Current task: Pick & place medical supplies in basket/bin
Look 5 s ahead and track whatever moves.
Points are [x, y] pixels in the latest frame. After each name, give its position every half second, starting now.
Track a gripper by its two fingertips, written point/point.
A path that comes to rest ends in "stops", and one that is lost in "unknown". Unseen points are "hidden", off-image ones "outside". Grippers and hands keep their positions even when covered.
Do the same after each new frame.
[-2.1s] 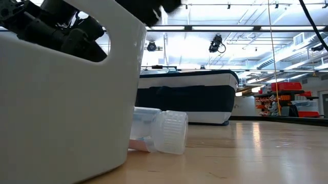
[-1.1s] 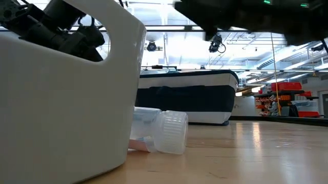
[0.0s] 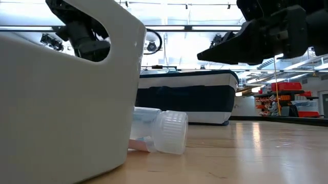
white plastic basket: [59, 95] [59, 95] [59, 95] [59, 95] [59, 95] [59, 95] [61, 95] [64, 95] [64, 95] [65, 81] [67, 75]
clear pill bottle with pink label: [149, 130] [149, 130] [149, 130] [149, 130] [149, 130] [149, 130] [151, 130] [155, 130] [156, 131] [155, 131] [181, 131]
clear pill bottle with green label: hidden hidden hidden hidden [54, 21] [39, 36] hidden hidden hidden hidden hidden
robot's left gripper: [113, 112]/[114, 105] [112, 131]/[114, 127] [113, 129]/[113, 131] [116, 92]/[111, 92] [73, 55]/[47, 41] [46, 87]/[7, 72] [66, 94]/outside [87, 80]/[60, 69] [102, 92]/[95, 92] [55, 82]/[55, 82] [75, 121]/[75, 121]

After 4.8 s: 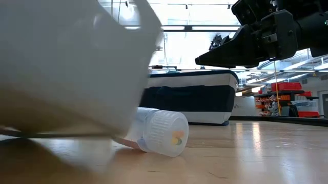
white plastic basket: [68, 61] [67, 91] [74, 96] [84, 98] stops
clear pill bottle with pink label: [155, 131] [205, 135] [184, 144] [138, 133] [171, 133] [199, 133] [200, 134] [194, 134] [187, 133] [183, 130] [160, 98]
robot's left gripper: [69, 109]/[68, 109] [87, 119]/[87, 119] [109, 113]/[109, 113] [146, 82]/[146, 82] [138, 78]/[132, 77] [131, 67]/[120, 63] [132, 67]/[120, 63] [133, 66]/[121, 63] [138, 59]/[127, 55] [138, 18]/[128, 12] [103, 34]/[99, 32]
robot's right gripper: [199, 60]/[195, 61] [199, 59]/[195, 61] [202, 57]/[197, 59] [208, 62]/[199, 64] [228, 57]/[205, 67] [241, 80]/[212, 84] [245, 111]/[196, 114] [208, 152]/[178, 142] [200, 151]/[184, 144] [208, 148]/[188, 140] [177, 109]/[163, 109]

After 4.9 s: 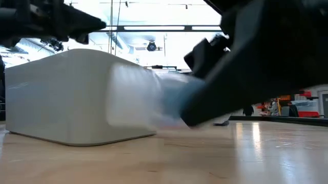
clear pill bottle with pink label: [160, 98] hidden hidden [96, 15] [104, 51] hidden hidden hidden hidden hidden hidden
robot's left gripper: [108, 32]/[104, 29] [101, 53]/[97, 51] [101, 56]/[97, 54] [101, 57]/[97, 55] [101, 59]/[98, 58] [101, 61]/[98, 60] [101, 62]/[98, 61] [101, 63]/[98, 62] [102, 64]/[99, 63] [104, 64]/[102, 63] [106, 68]/[104, 67]
robot's right gripper: [188, 125]/[172, 122] outside outside [105, 18]/[108, 32] [112, 58]/[115, 66] [110, 54]/[115, 67] outside/[90, 3] outside [211, 0]/[211, 1] [244, 49]/[244, 49] [253, 51]/[253, 51]

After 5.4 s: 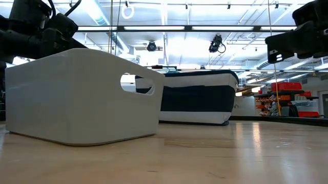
robot's left gripper: [106, 69]/[104, 68] [106, 70]/[104, 68] [106, 64]/[104, 62] [106, 55]/[104, 52] [97, 51]/[94, 49] [86, 47]/[81, 44] [87, 52]/[84, 48] stops

